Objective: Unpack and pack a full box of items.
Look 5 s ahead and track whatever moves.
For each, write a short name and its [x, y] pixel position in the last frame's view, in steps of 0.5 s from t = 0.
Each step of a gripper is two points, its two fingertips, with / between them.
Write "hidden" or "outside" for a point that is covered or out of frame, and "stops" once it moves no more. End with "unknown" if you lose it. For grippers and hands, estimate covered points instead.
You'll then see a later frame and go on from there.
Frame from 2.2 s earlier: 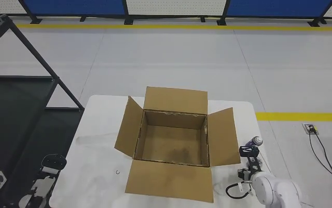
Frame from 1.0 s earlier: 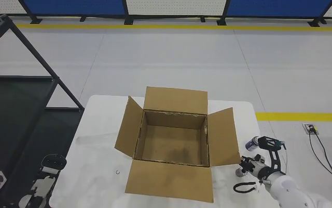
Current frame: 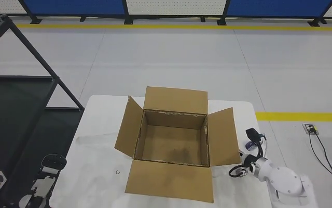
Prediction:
cardboard box: [173, 141] [172, 141] [169, 141] [166, 141] stops
small metal cylinder: [241, 172] [241, 172] [241, 172] [241, 172] [241, 172] [241, 172] [241, 172] [241, 172] [241, 172] [244, 162] [231, 150]
robot's right gripper: [222, 147]/[222, 147] [211, 144]/[211, 144] [201, 142]/[201, 142] [210, 138]/[210, 138] [236, 146]/[252, 152] [236, 146]/[254, 151] [242, 172]/[269, 177] [232, 170]/[257, 174] [231, 169]/[251, 172] [240, 164]/[246, 165] [248, 139]/[253, 140]

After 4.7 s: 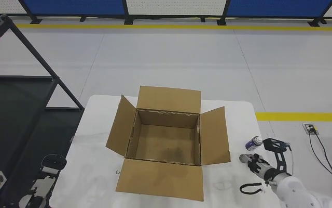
small metal cylinder: [245, 158] [222, 144] [195, 133] [166, 131] [167, 132] hidden hidden hidden hidden [157, 135] [157, 135]
robot's right gripper: [244, 155]/[250, 157] [238, 137]/[243, 137] [190, 131]/[197, 129] [160, 130]/[167, 128] [159, 132]/[166, 130] [154, 131]/[160, 129] [152, 133]/[157, 130] [150, 134]/[162, 130] [146, 130]/[162, 126] [153, 129]/[180, 125] [223, 125]/[257, 139]

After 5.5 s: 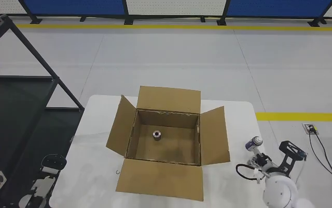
round metal flange: [255, 163] [255, 163] [255, 163] [238, 147] [221, 131] hidden hidden hidden hidden hidden [171, 134]
robot's right gripper: [253, 147]/[283, 169] [245, 152]/[274, 171] [254, 153]/[266, 162] [261, 139]/[272, 148] [234, 119]/[246, 125] [166, 124]/[181, 123] [157, 130]/[169, 128] [163, 129]/[174, 128] [161, 129]/[179, 129] [154, 128]/[183, 127] [202, 121]/[238, 130]

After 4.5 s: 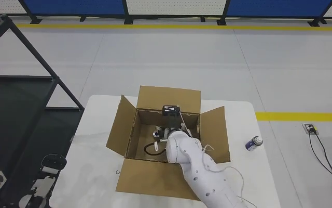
purple spray can: [254, 144] [254, 144] [254, 144] [254, 144] [255, 142] [261, 133] [238, 119] [179, 129] [163, 137] [164, 142] [166, 143]
robot's right gripper: [154, 128]/[183, 127] [202, 121]/[238, 130] [250, 124]/[278, 145] [243, 133]/[270, 150] [253, 136]/[262, 143] [261, 126]/[268, 132] [234, 113]/[243, 116] [170, 126]/[180, 124] [156, 136]/[164, 133] [159, 140]/[166, 136] [157, 142]/[170, 135]

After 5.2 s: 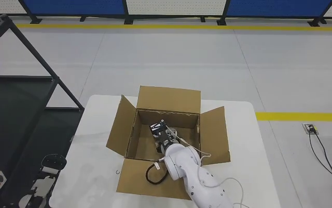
robot's left gripper: [57, 155]/[49, 181] [58, 155]/[49, 180] [57, 154]/[49, 180] [79, 136]/[84, 145] [87, 134]/[96, 143] [106, 133]/[120, 142] [129, 137]/[145, 151] [142, 138]/[158, 151] [144, 139]/[160, 150] [144, 140]/[160, 150] [145, 142]/[162, 150]
robot's right gripper: [154, 145]/[174, 135] [151, 143]/[182, 132] [151, 153]/[180, 139] [181, 134]/[200, 128] [209, 131]/[213, 128] [240, 122]/[235, 125] [227, 120]/[225, 129] [208, 132]/[203, 137] [182, 132]/[186, 138] [172, 138]/[181, 140] [170, 140]/[180, 141]

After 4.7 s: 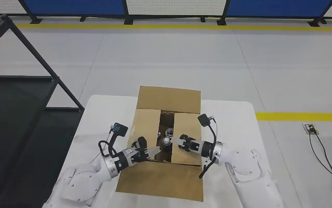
robot's left gripper: [144, 140]/[160, 149] [146, 142]/[162, 150] [143, 137]/[157, 150] [113, 152]/[118, 172] [104, 161]/[107, 183] [104, 170]/[108, 191] [112, 184]/[115, 206] [121, 189]/outside [124, 182]/outside [126, 161]/[133, 189] [129, 145]/[144, 166]
robot's right gripper: [171, 139]/[181, 140] [170, 141]/[180, 141] [176, 136]/[182, 137] [192, 106]/[195, 115] [198, 98]/[201, 109] [200, 87]/[203, 100] [197, 86]/[202, 99] [199, 84]/[199, 97] [199, 83]/[199, 93] [193, 91]/[195, 97] [189, 103]/[194, 109]

